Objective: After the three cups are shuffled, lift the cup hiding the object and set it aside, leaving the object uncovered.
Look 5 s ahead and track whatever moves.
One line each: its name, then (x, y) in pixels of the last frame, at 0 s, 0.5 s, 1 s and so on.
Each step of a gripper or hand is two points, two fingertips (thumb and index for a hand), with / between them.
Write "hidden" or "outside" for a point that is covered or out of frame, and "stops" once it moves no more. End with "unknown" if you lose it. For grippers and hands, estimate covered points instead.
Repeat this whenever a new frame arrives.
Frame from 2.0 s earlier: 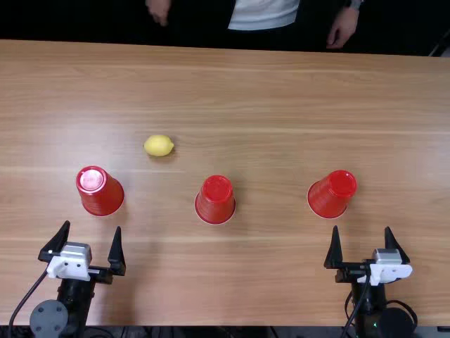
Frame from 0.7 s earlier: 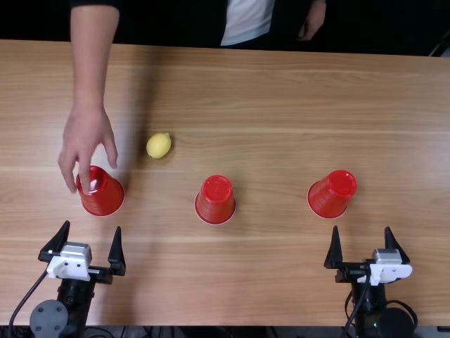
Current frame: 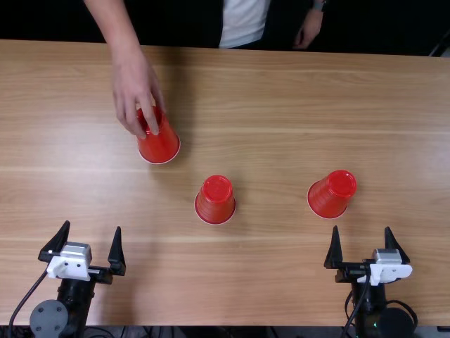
red plastic cup: (157, 136) (134, 155) (103, 196) (102, 196) (126, 204) (187, 222) (219, 194) (219, 195) (222, 198) (259, 203) (326, 197)
red plastic cup: (215, 200) (215, 200) (215, 200) (215, 200) (196, 189) (147, 165) (114, 186) stops
red plastic cup: (332, 194) (332, 194) (332, 194) (332, 194) (332, 194) (332, 194) (332, 194) (332, 194) (329, 193) (291, 186) (220, 179)
hand on the left: (165, 113)/(155, 134) (143, 138)/(135, 158) (108, 174)/(102, 199) (109, 155)/(101, 186) (132, 155)/(126, 186) (187, 181)/(189, 205) (217, 161)/(215, 173) (171, 104)/(174, 116) (194, 104)/(196, 123) (270, 172)/(273, 195) (318, 155)/(320, 175)
hand on the right: (296, 44)/(295, 49) (298, 38)/(297, 43) (285, 34)/(285, 39) (279, 98)/(281, 118) (242, 131)/(242, 158) (162, 120)/(153, 142) (142, 157)/(126, 162) (233, 94)/(231, 107) (312, 102)/(324, 127) (288, 142)/(292, 170) (233, 119)/(224, 144)

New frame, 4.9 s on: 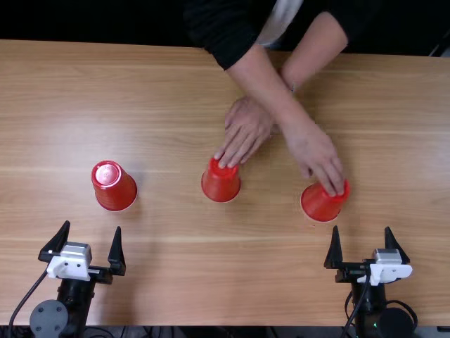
red plastic cup: (326, 199) (326, 194) (327, 189) stops
red plastic cup: (221, 178) (219, 182) (217, 186) stops
hand on the left: (340, 171)/(342, 192) (260, 112)/(260, 128) (180, 53)/(177, 63) (131, 16)/(127, 22) (144, 21)/(140, 28) (153, 25)/(150, 33) (154, 26)/(149, 33) (152, 24)/(148, 31) (153, 28)/(148, 36) stops
hand on the right: (226, 130)/(217, 157) (251, 89)/(244, 107) (276, 47)/(271, 58) (295, 23)/(292, 28) (303, 34)/(300, 39) (308, 43)/(306, 48) (307, 45)/(305, 50) (309, 47)/(309, 51) (317, 49)/(323, 51) (315, 47)/(317, 51) (309, 44)/(308, 49)
robot's left gripper: (72, 221)/(120, 227) (72, 221)/(120, 228) (72, 221)/(120, 227) (71, 222)/(119, 228) (47, 207)/(103, 211) (31, 192)/(90, 190) (34, 193)/(91, 190) (39, 196)/(94, 194) (44, 195)/(99, 194) (48, 194)/(103, 193) (49, 194)/(103, 193)
robot's right gripper: (336, 226)/(385, 226) (336, 226)/(385, 226) (336, 226)/(385, 226) (338, 225)/(388, 225) (361, 206)/(419, 205) (359, 191)/(415, 189) (353, 190)/(405, 190) (345, 181)/(393, 180) (329, 170)/(373, 168) (317, 176)/(358, 174) (310, 182)/(349, 179)

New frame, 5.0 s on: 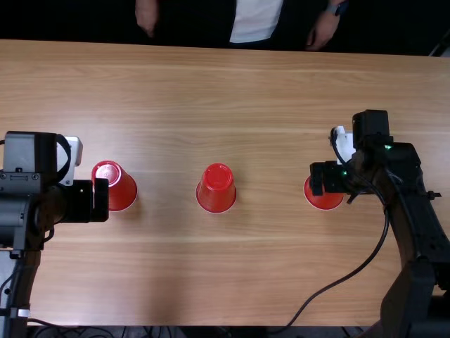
red plastic cup: (328, 185) (328, 183) (341, 180) (374, 178) (385, 185) (379, 200) (373, 213) (373, 213) (373, 213) hidden hidden
hand on the left: (155, 29)/(151, 37) (155, 29)/(151, 37) (155, 29)/(151, 37) (155, 29)/(151, 38) (155, 30)/(151, 38) (155, 30)/(151, 38) (155, 30)/(151, 38) (158, 29)/(154, 37) (177, 27)/(171, 27) (187, 23)/(180, 11) (182, 14)/(175, 12)
hand on the right: (309, 44)/(308, 49) (308, 44)/(306, 49) (307, 44)/(305, 49) (307, 45)/(306, 50) (307, 45)/(306, 49) (307, 44)/(305, 48) (307, 43)/(305, 47) (310, 42)/(308, 47) (326, 41)/(323, 47) (339, 43)/(337, 48) (330, 31)/(327, 37)
robot's left gripper: (49, 194)/(103, 193) (49, 194)/(103, 194) (49, 194)/(103, 194) (49, 194)/(103, 194) (49, 194)/(103, 194) (49, 194)/(103, 194) (47, 195)/(102, 195) (46, 195)/(101, 195) (41, 210)/(98, 210) (37, 234)/(96, 234) (46, 261)/(101, 260)
robot's right gripper: (310, 182)/(349, 179) (317, 173)/(341, 171) (325, 162)/(352, 159) (355, 161)/(384, 161) (380, 190)/(407, 195) (371, 199)/(397, 205) (364, 201)/(399, 209) (384, 175)/(429, 183) (324, 179)/(372, 173) (310, 221)/(358, 209) (321, 249)/(371, 239)

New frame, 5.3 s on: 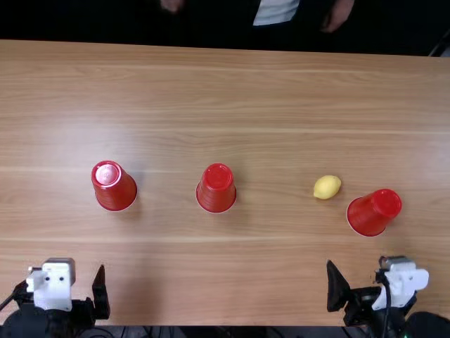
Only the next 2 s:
hand on the left: (179, 10)/(172, 12) (178, 30)/(169, 28) (188, 29)/(181, 24) (199, 27)/(194, 22) (209, 24)/(199, 25)
hand on the right: (325, 25)/(322, 31) (331, 19)/(328, 23) (342, 30)/(338, 35) (352, 37)/(348, 42) (352, 41)/(349, 46)
robot's left gripper: (50, 266)/(103, 266) (53, 261)/(105, 261) (51, 229)/(104, 230) (61, 224)/(111, 225) (62, 223)/(111, 225)
robot's right gripper: (328, 260)/(378, 254) (332, 268)/(380, 267) (346, 232)/(399, 231) (332, 227)/(380, 225) (331, 226)/(378, 224)

